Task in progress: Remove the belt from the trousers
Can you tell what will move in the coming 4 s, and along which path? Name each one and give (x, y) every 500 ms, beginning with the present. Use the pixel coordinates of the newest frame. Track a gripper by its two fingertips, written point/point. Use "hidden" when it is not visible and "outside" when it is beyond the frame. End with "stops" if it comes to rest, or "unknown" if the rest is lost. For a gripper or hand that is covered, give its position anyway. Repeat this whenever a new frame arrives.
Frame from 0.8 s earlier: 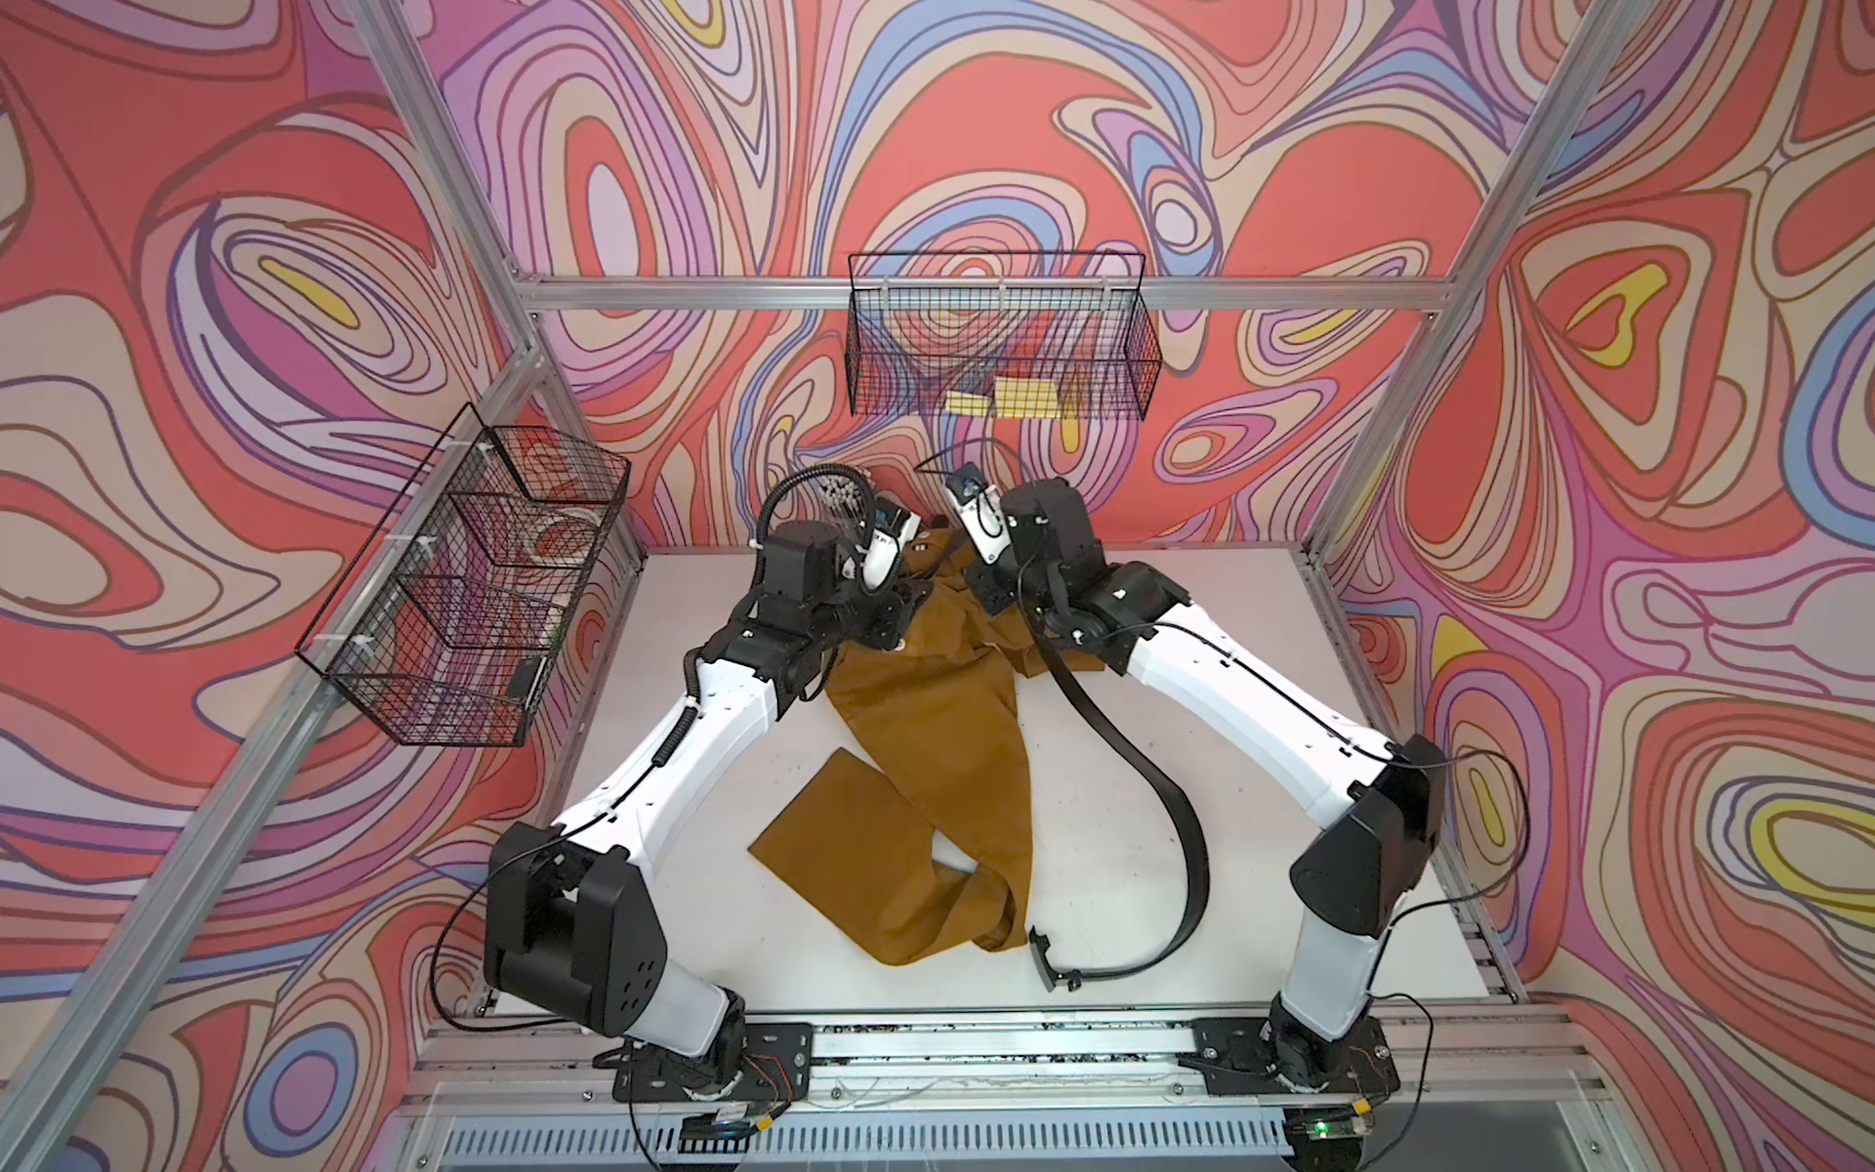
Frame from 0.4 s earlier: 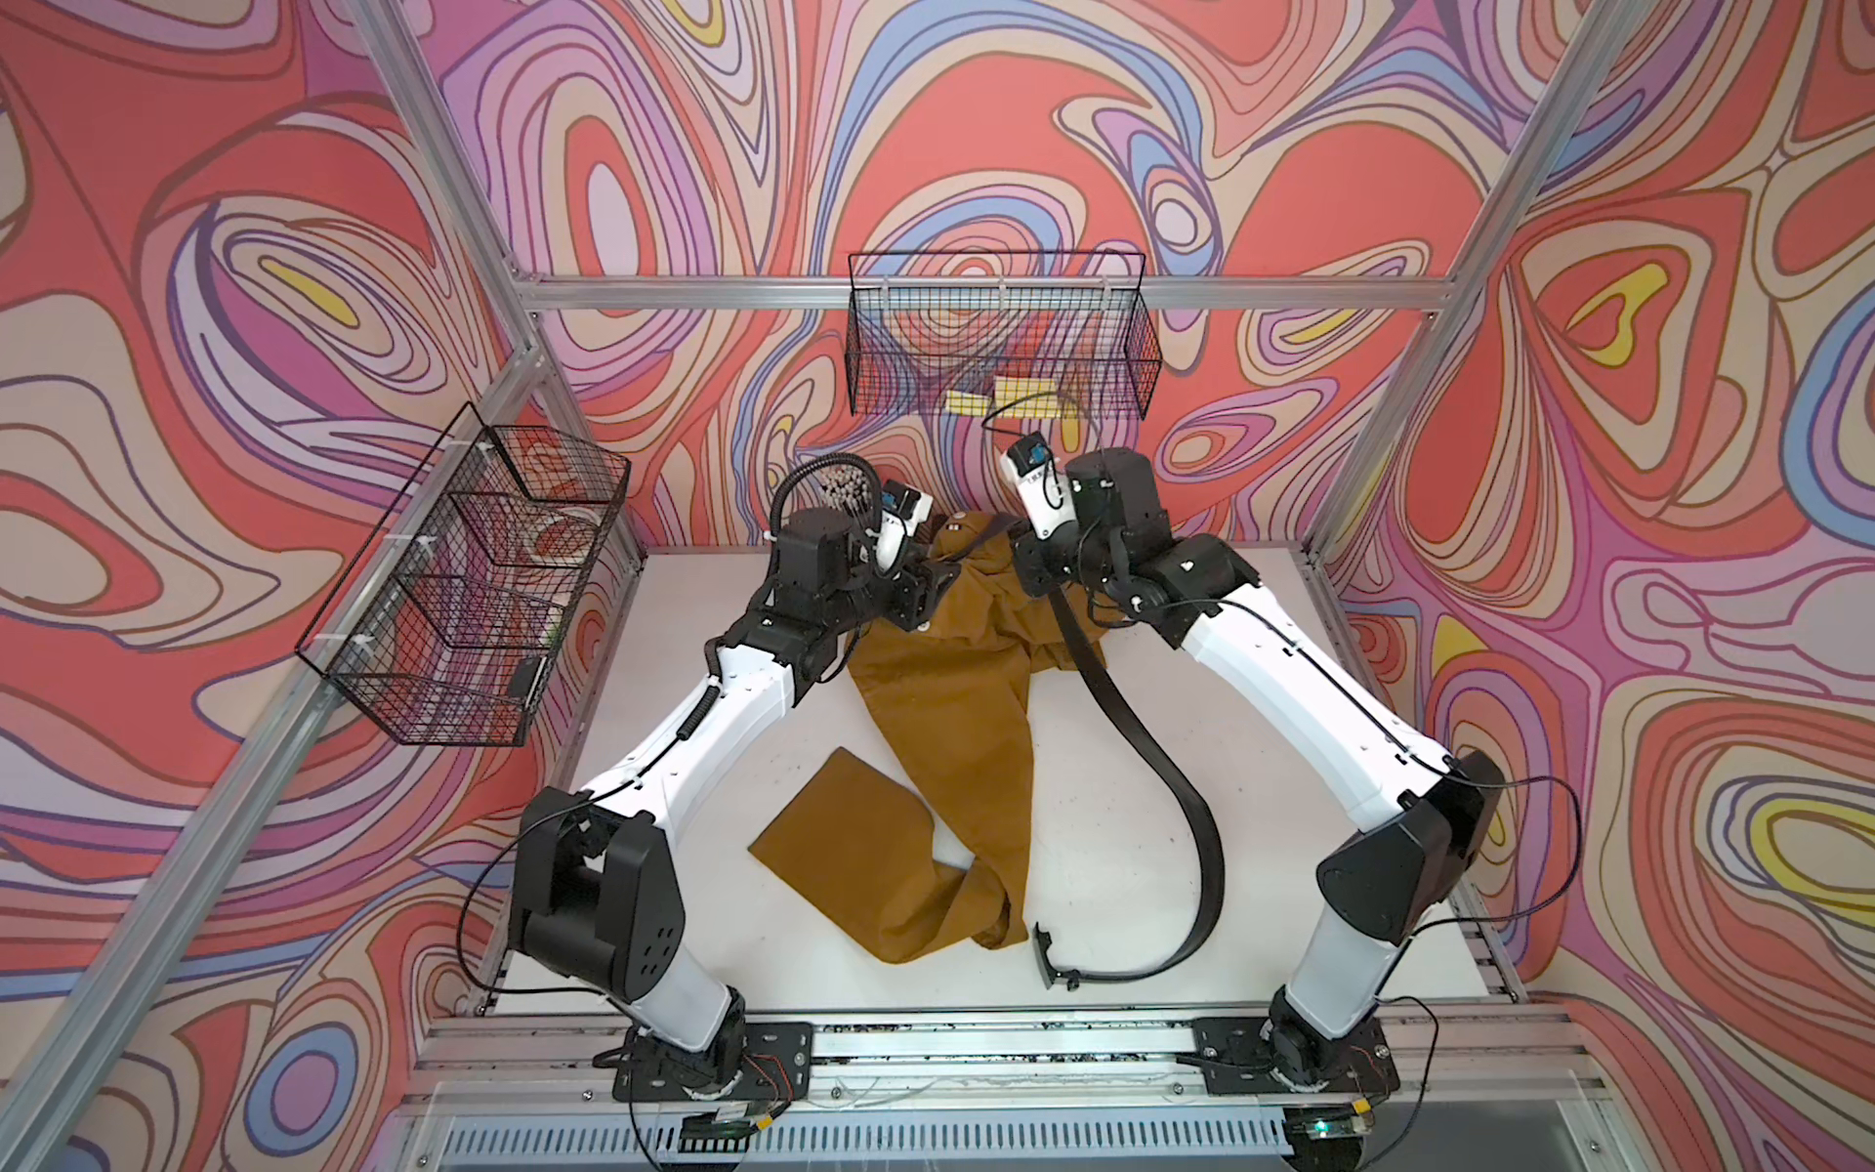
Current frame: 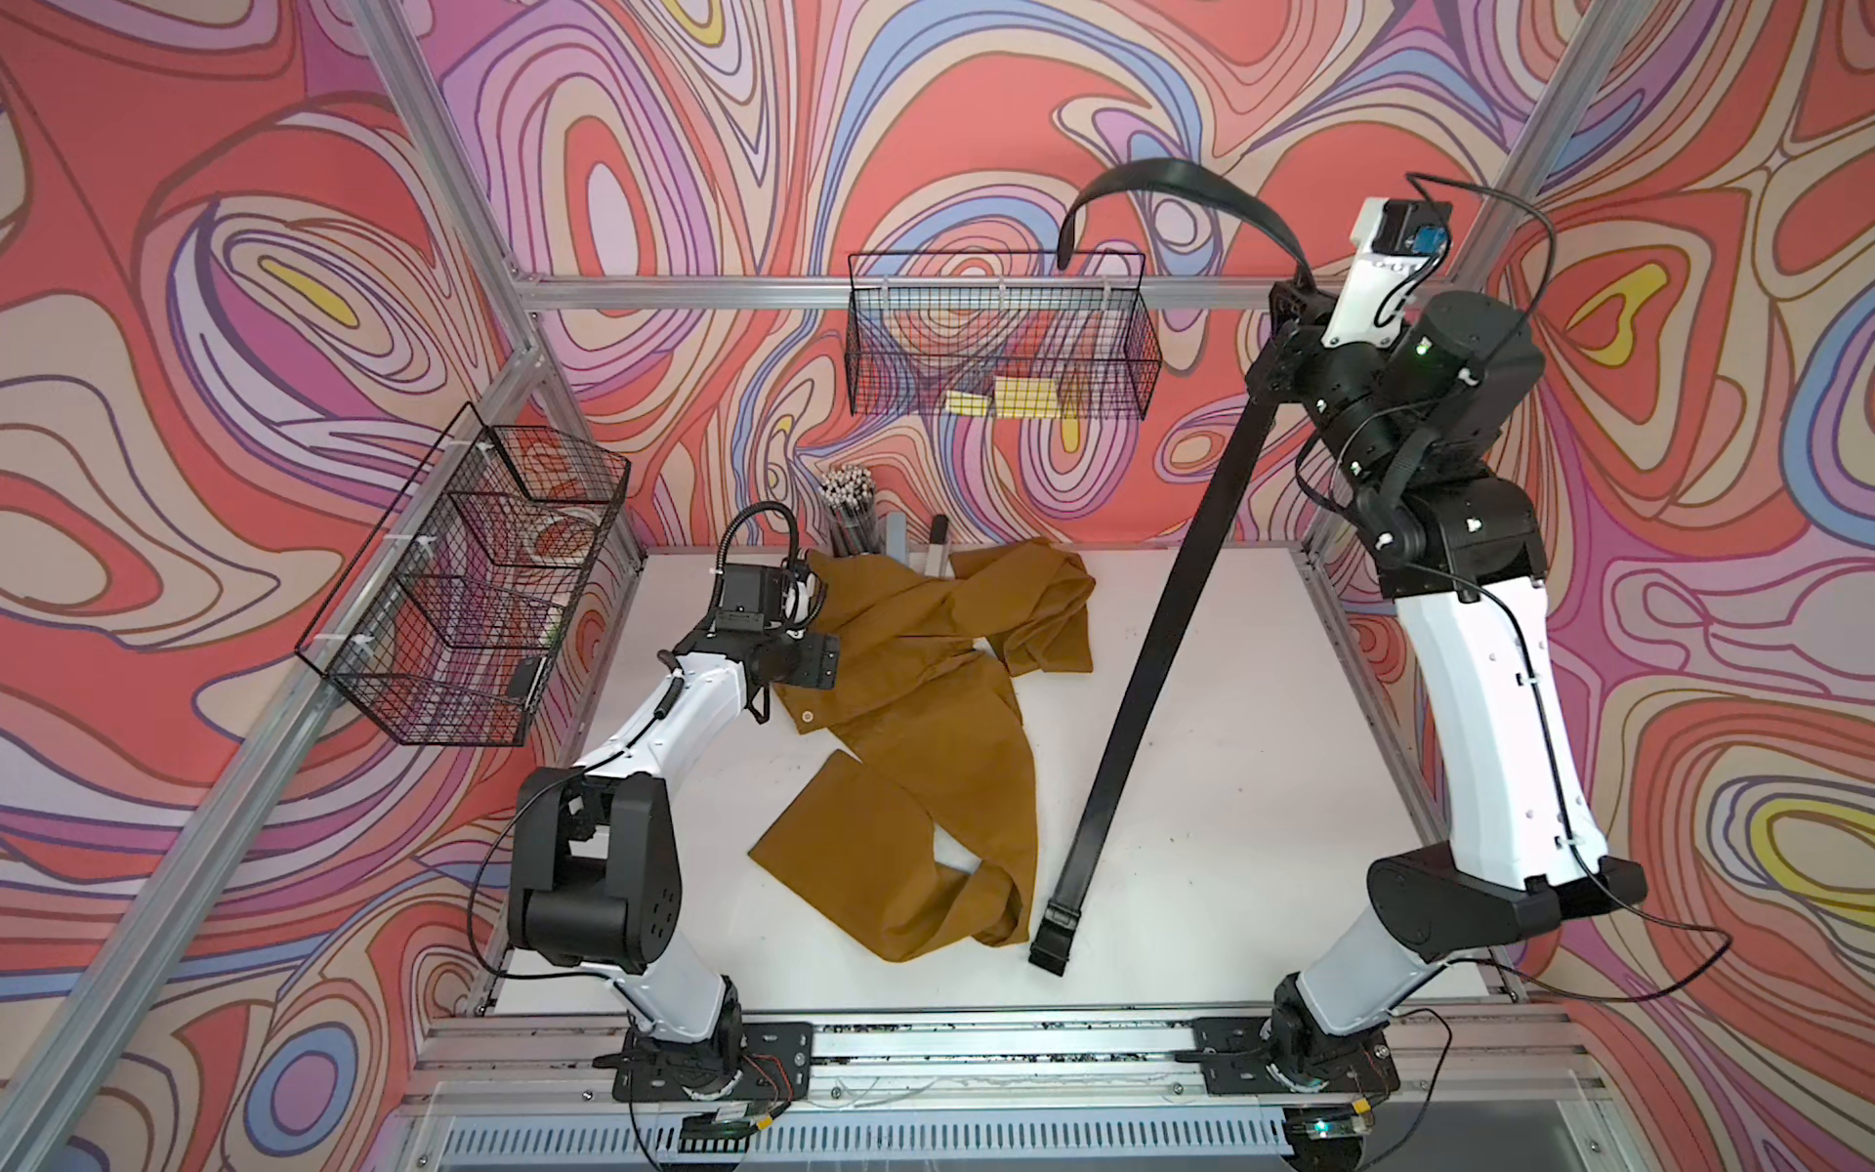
black belt: (1186, 571) (1181, 645) (1212, 761) (1211, 797) stops
robot's left gripper: (780, 647)/(838, 657) (787, 637)/(844, 648) (771, 616)/(841, 630) (729, 627)/(805, 631) (720, 691)/(792, 695) (733, 741)/(801, 742) (731, 713)/(799, 714) stops
robot's right gripper: (1272, 291)/(1276, 291) (1138, 390)/(1141, 389) (1131, 659)/(1155, 655) (1155, 605)/(1227, 612) (1169, 646)/(1239, 649) (1178, 636)/(1250, 639) (1183, 649)/(1254, 649) (1172, 699)/(1240, 699) (1172, 683)/(1240, 683)

